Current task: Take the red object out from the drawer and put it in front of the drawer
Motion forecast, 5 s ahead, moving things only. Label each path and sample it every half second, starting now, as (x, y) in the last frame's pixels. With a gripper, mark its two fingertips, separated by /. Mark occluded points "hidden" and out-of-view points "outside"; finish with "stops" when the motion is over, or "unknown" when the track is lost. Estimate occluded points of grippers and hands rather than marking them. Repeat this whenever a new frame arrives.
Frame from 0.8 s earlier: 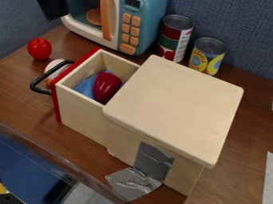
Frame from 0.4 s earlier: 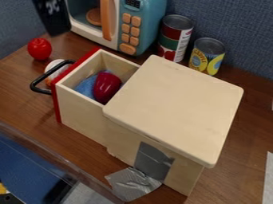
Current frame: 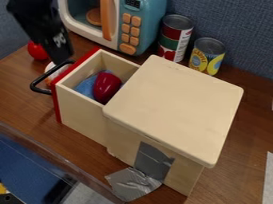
dark red toy fruit: (107, 87) (107, 87) (106, 87) (106, 88) (106, 88) (106, 86) (106, 85) (106, 84) (106, 84) (105, 81) (105, 79)
wooden drawer with red front: (101, 100) (101, 100) (101, 100) (101, 100) (101, 100) (101, 100) (101, 100) (101, 100) (101, 100) (99, 98) (97, 96)
black robot gripper: (64, 60)/(56, 49) (86, 81)/(73, 65) (96, 85)/(76, 70) (105, 90)/(80, 75) (115, 95)/(84, 80) (115, 91)/(93, 86) (116, 88)/(97, 87) (116, 88)/(94, 82) (117, 87)/(90, 77) (117, 90)/(90, 77) (115, 93)/(92, 80)

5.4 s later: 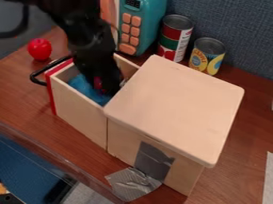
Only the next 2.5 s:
dark red toy fruit: (107, 80) (98, 39) (73, 23) (62, 30) (65, 39) (72, 47)
black robot gripper: (113, 93)/(95, 84) (101, 52)/(81, 42) (77, 34)/(57, 28) (67, 41)/(49, 35) (70, 49)/(52, 44) (79, 54)/(59, 51)

